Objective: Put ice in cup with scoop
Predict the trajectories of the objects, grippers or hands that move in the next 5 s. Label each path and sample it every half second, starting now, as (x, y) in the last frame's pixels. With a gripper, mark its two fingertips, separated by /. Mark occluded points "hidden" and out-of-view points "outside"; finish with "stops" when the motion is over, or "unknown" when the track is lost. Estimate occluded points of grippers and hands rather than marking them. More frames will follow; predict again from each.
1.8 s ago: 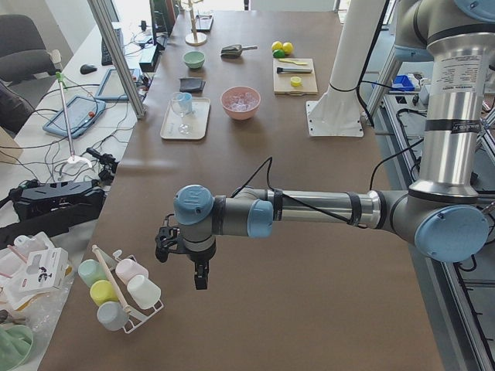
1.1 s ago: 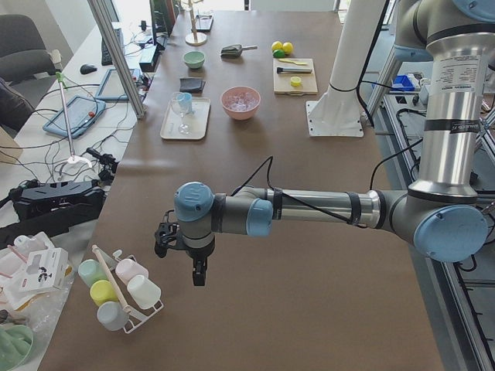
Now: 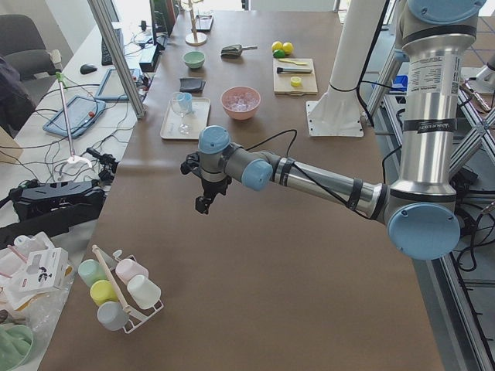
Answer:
robot's left gripper: (205, 214)/(221, 197) (214, 188)/(233, 177) (224, 164)/(243, 156) (233, 155)/(251, 151) (231, 149)/(249, 146) (233, 144)/(251, 142) (236, 130)/(254, 130) (236, 124)/(253, 124) (234, 123)/(251, 124) (229, 125)/(246, 126) (227, 126)/(244, 126)
robot's right gripper: (246, 2)/outside outside (241, 3)/outside (242, 15)/(240, 8) (248, 24)/(249, 17) (249, 34)/(250, 27) (250, 40)/(251, 33) (253, 44)/(253, 37) (255, 46)/(254, 40) stops

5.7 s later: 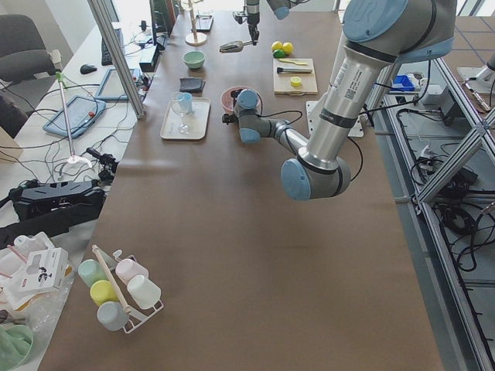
metal scoop: (235, 46) (233, 43) (232, 40) (233, 47) (236, 56) (238, 65) (239, 70) (241, 72) (242, 75) (242, 78) (241, 82)
robot's right gripper: (256, 39)/(255, 38) (252, 31)/(249, 29) (244, 23)/(241, 21) (240, 26)/(236, 25) (241, 35)/(238, 34) (244, 40)/(240, 40) (245, 44)/(241, 43) (247, 43)/(243, 43) (247, 46)/(243, 46) (245, 51)/(241, 51) (245, 54)/(241, 54)

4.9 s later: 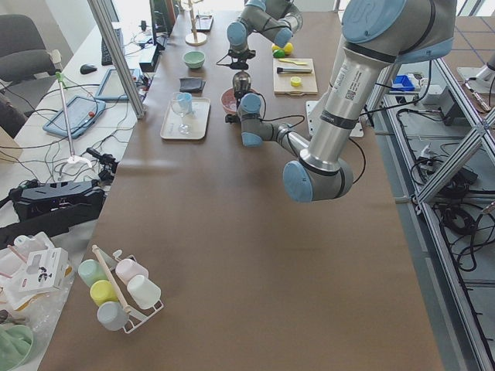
metal scoop: (241, 81) (240, 84) (238, 87) (239, 88) (240, 89) (242, 90) (245, 90) (249, 90) (240, 83) (230, 75) (220, 67)
robot's right gripper: (245, 54)/(241, 54) (244, 57)/(240, 57) (241, 61)/(237, 60) (240, 65)/(236, 65) (241, 67)/(237, 67) (243, 72)/(240, 72) (248, 73)/(244, 73) (249, 74)/(245, 74) (245, 68)/(242, 68) (242, 63)/(239, 62) (236, 53)/(233, 52)

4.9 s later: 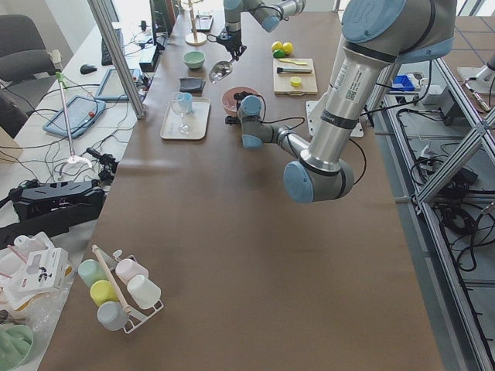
metal scoop: (223, 70) (210, 58) (201, 60) (193, 63) (189, 66) (191, 69) (192, 73) (192, 74) (192, 75) (195, 69) (200, 61)
robot's left gripper: (230, 124)/(247, 124) (230, 122)/(247, 122) (228, 121)/(245, 121) (227, 122)/(245, 120) (209, 141)/(227, 135) (204, 158)/(221, 147) (208, 191)/(222, 173) (217, 235)/(223, 210) (214, 263)/(220, 237) (217, 277)/(222, 250) (218, 279)/(222, 252)
robot's right gripper: (237, 56)/(234, 54) (231, 48)/(228, 46) (218, 49)/(216, 47) (208, 50)/(205, 47) stops

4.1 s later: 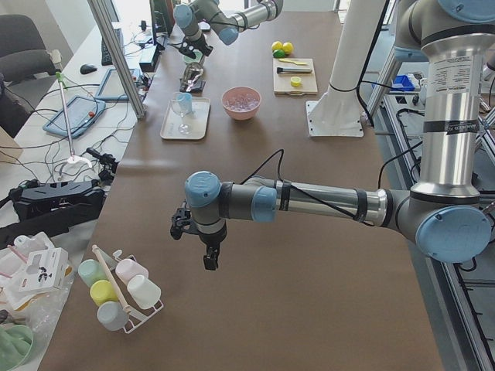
metal scoop: (192, 75) (196, 68) (200, 60) (206, 53) (215, 45) (225, 38) (231, 39) (233, 45) (234, 48) stops
robot's left gripper: (215, 267)/(221, 241) (217, 278)/(222, 251) (218, 279)/(223, 252) (218, 281)/(223, 253) (218, 281)/(222, 254) (218, 281)/(222, 254) (217, 282)/(221, 255) (217, 284)/(221, 256) (215, 283)/(219, 255) (213, 280)/(217, 252) (207, 277)/(211, 248)
robot's right gripper: (208, 49)/(204, 48) (206, 49)/(203, 47) (210, 46)/(207, 45) (228, 28)/(226, 26) (243, 19)/(242, 17) (248, 28)/(249, 26) (251, 38)/(252, 36) (254, 41)/(254, 39) (255, 43)/(255, 41) (255, 44)/(255, 42) (254, 44)/(254, 37)

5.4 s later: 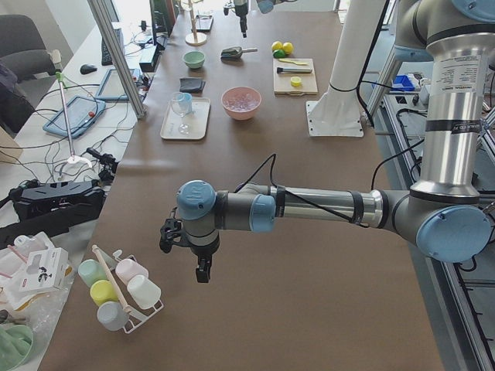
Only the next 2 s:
robot's left gripper: (206, 277)/(211, 249) (204, 272)/(209, 244) (202, 269)/(207, 241) (200, 263)/(206, 235) (203, 263)/(207, 235)
robot's right gripper: (246, 29)/(247, 22) (243, 3)/outside outside stops

